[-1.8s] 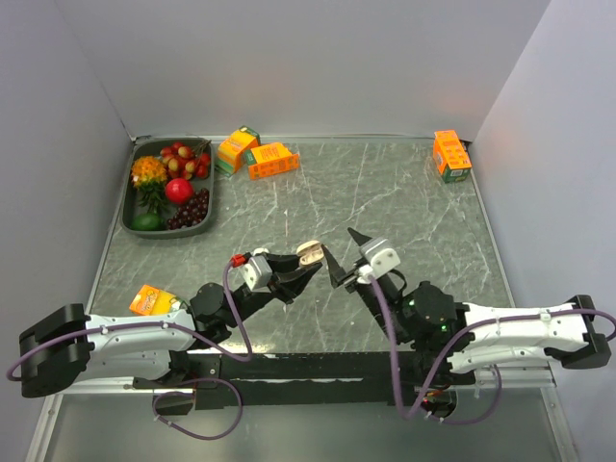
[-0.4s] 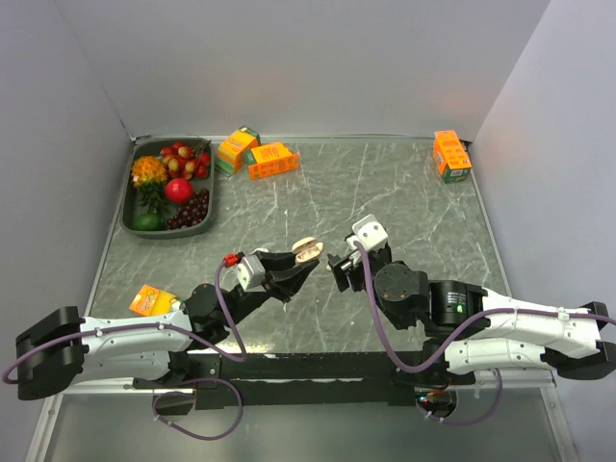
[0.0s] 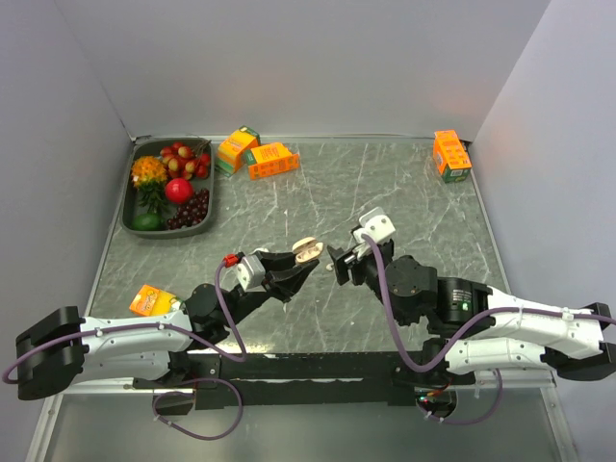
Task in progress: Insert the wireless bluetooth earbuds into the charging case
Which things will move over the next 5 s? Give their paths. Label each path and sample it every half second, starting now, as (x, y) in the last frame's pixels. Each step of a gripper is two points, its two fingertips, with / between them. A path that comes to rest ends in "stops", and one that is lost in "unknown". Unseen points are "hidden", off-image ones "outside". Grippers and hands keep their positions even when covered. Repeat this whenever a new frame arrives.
beige charging case: (307, 250) (307, 250) (306, 250) (292, 250) (278, 249) (271, 253) (268, 256) (267, 260) (267, 261) (269, 262) (283, 268)
robot's left gripper: (312, 251)/(318, 260) (312, 252)/(318, 260) (312, 252)/(318, 260) (311, 252)/(317, 260) (286, 249)/(292, 257) (278, 254)/(285, 261) (274, 257)/(280, 264) (271, 258)/(278, 265) (272, 258)/(278, 266) (273, 260)/(280, 267) (289, 267)/(295, 275)
robot's right gripper: (329, 245)/(355, 229) (325, 248)/(352, 232) (318, 251)/(343, 232) (319, 244)/(346, 225) (343, 234)/(369, 228) (328, 268)/(344, 263) (320, 268)/(336, 260) (323, 267)/(338, 260) (322, 265)/(339, 257) (319, 232)/(338, 225) (300, 259)/(316, 244)

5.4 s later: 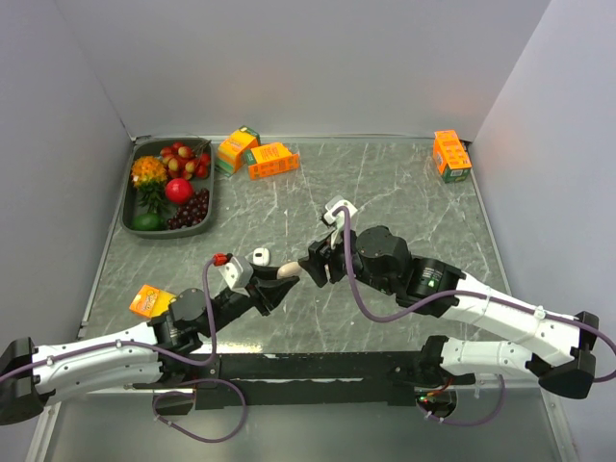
beige charging case: (289, 269) (290, 269) (290, 269) (290, 269) (284, 268) (273, 266) (268, 267) stops
beige earbud: hidden hidden hidden hidden (330, 267) (330, 267) hidden hidden (360, 378) (359, 375) (359, 373)
robot's left gripper: (293, 269)/(298, 277) (293, 269)/(299, 276) (293, 269)/(299, 276) (295, 271)/(300, 279) (294, 270)/(299, 278) (281, 269)/(286, 276) (272, 269)/(277, 276) stops
robot's right gripper: (299, 261)/(316, 245) (296, 271)/(313, 252) (295, 270)/(313, 251) (294, 263)/(314, 245) (298, 253)/(321, 235) (346, 231)/(349, 230) (323, 267)/(339, 261) (323, 266)/(337, 259) (329, 263)/(332, 262) (327, 252)/(342, 251) (346, 303)/(362, 303)

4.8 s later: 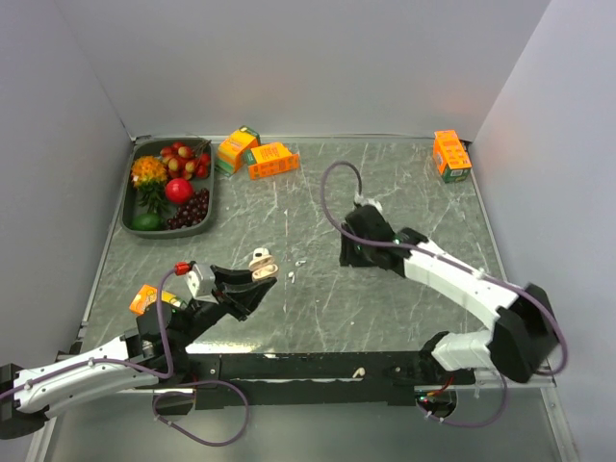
beige earbud: (359, 373) (359, 373) (359, 373) (359, 373) (359, 373) (359, 372) (354, 350) (339, 302) (324, 265) (325, 258) (325, 258)
robot's right gripper: (341, 261)/(355, 261) (342, 329)/(363, 330) (351, 353)/(371, 355) (356, 364)/(372, 366) (355, 368)/(369, 369) (359, 369)/(366, 370) (355, 359)/(359, 359) (339, 291)/(343, 291) (323, 255)/(328, 252) (321, 253)/(339, 247) (320, 258)/(335, 266)

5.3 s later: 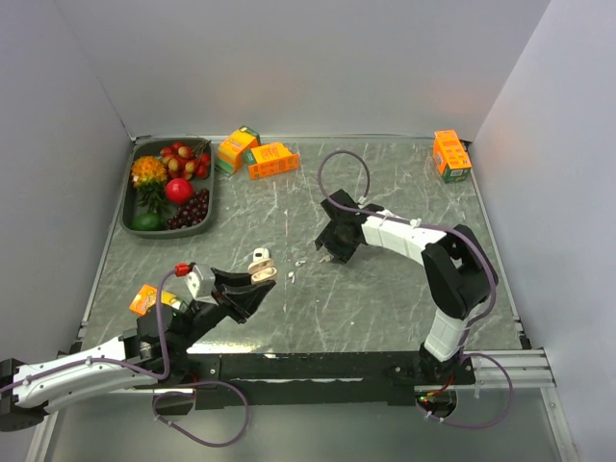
beige charging case: (263, 271) (262, 270) (262, 270) (262, 270) (263, 270) (272, 269) (273, 262) stops
beige earbud: (325, 258) (325, 258) (325, 259) (325, 259) hidden (342, 222) (323, 248) (303, 240) (288, 250) (274, 264) (269, 269)
robot's left gripper: (269, 273)/(275, 280) (269, 273)/(274, 280) (269, 273)/(274, 280) (269, 273)/(274, 280) (269, 273)/(275, 280) (277, 272)/(283, 279) (280, 264)/(286, 272) stops
robot's right gripper: (320, 249)/(333, 260) (322, 254)/(334, 263) (325, 255)/(333, 262) (328, 257)/(332, 260) (339, 250)/(343, 252) (347, 215)/(352, 214) (325, 244)/(330, 240) (298, 241)/(303, 237) (286, 249)/(291, 245) (271, 265)/(275, 261) (266, 269)/(270, 265)

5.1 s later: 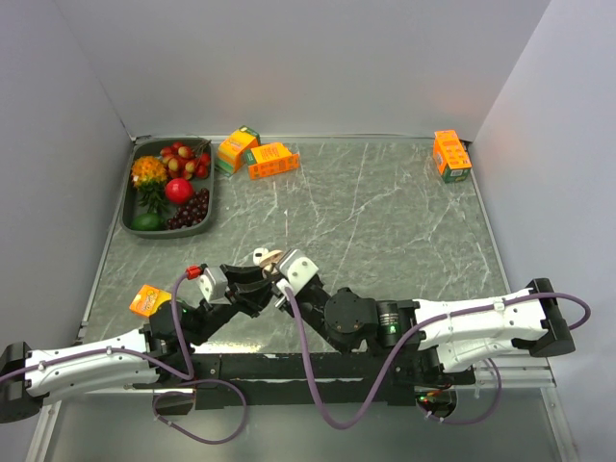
robot's right gripper: (266, 268)/(271, 264) (270, 261)/(274, 257) (269, 263)/(273, 259) (268, 264)/(272, 260) (266, 266)/(282, 252) (268, 264)/(283, 252) (283, 252)/(298, 241) (285, 261)/(295, 253) (280, 264)/(291, 254) (276, 266)/(287, 255) (275, 267)/(288, 255)

